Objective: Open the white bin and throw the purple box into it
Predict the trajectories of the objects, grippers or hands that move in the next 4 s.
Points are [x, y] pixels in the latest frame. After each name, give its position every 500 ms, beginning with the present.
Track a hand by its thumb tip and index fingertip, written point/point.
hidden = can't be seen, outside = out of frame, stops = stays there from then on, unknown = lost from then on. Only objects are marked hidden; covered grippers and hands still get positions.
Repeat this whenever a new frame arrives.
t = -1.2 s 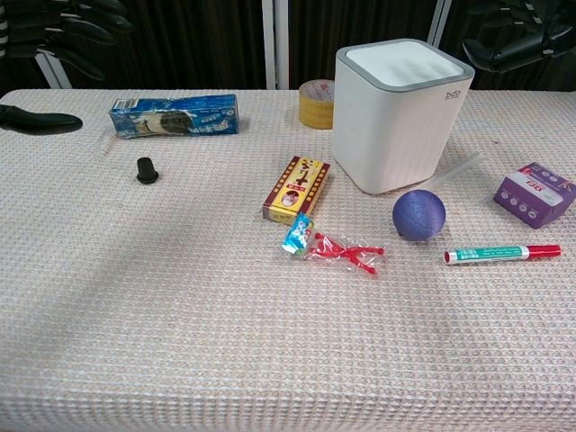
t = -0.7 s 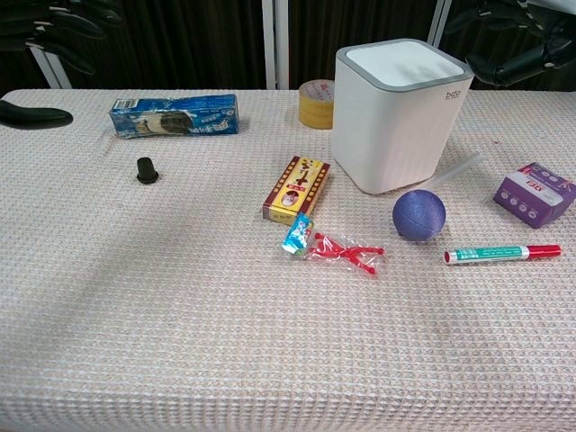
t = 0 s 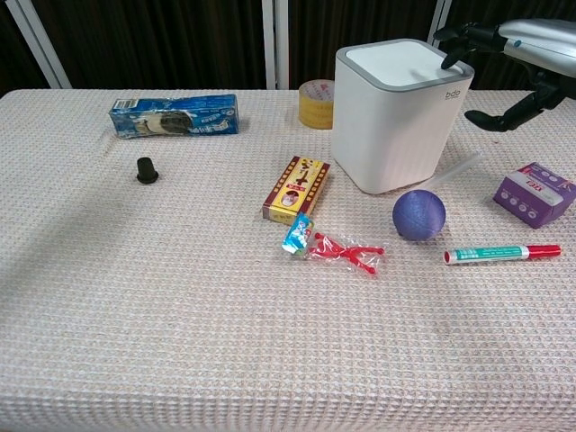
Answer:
white bin with hinged lid: [398, 115] [397, 112] [396, 99] stops
purple box: [535, 194] [535, 194] [535, 194] [535, 194] [533, 194] [526, 111] [502, 28] [437, 23] hidden
right robot hand: [466, 114]/[444, 67] [465, 122]/[442, 71] outside [574, 211]/[540, 154] [549, 217]/[505, 160] [529, 137]/[500, 82] [500, 56]/[486, 3] [433, 53]/[429, 0] [425, 65]/[432, 0]

